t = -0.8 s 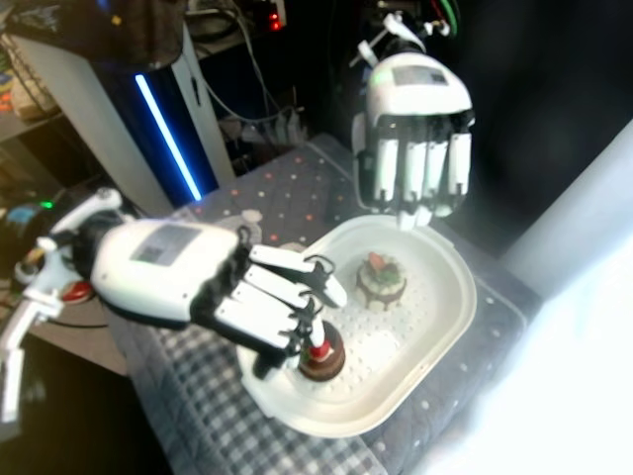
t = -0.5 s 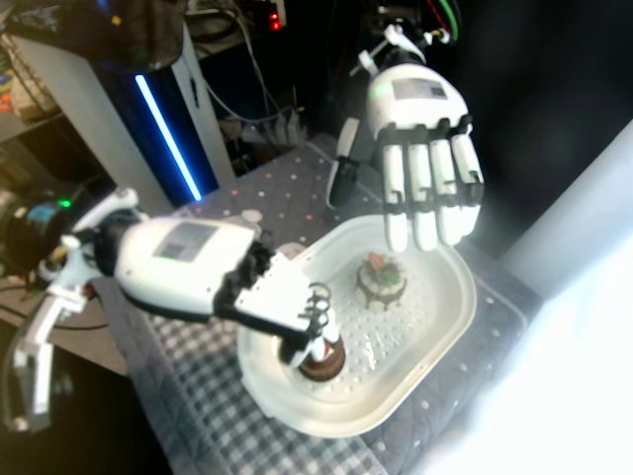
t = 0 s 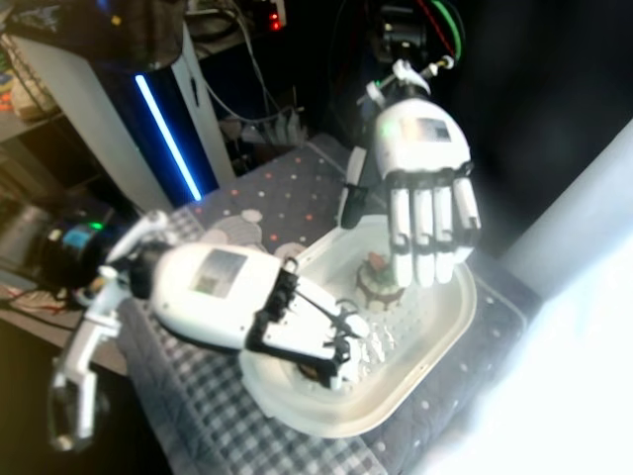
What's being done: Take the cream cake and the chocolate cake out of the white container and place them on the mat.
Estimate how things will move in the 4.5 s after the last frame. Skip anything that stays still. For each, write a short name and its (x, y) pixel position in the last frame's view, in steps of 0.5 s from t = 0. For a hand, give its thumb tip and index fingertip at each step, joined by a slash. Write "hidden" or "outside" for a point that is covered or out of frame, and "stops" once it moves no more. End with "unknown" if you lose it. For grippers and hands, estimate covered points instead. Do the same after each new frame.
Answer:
chocolate cake: (320, 352) hidden hidden (322, 362) (319, 356) (292, 301) (235, 241) (229, 234) (234, 240) (240, 239)
cream cake: (381, 282) (381, 282) (381, 282) (381, 282) (391, 270) (380, 216) (328, 177) (300, 180) (285, 195) (274, 204)
left robot hand: (303, 364)/(365, 332) (303, 361)/(368, 342) (303, 357)/(371, 352) (308, 358)/(346, 356) (305, 352)/(341, 350) (240, 307)/(300, 274) (184, 239)/(250, 214) (194, 237)/(240, 215) (214, 251)/(248, 222) (196, 259)/(249, 227)
right robot hand: (346, 225)/(403, 283) (345, 236)/(400, 299) (343, 247)/(397, 314) (363, 259)/(398, 316) (376, 265)/(407, 298) (364, 210)/(398, 232) (314, 170)/(331, 188) (288, 173)/(305, 195) (269, 178)/(300, 212) (275, 157)/(315, 209)

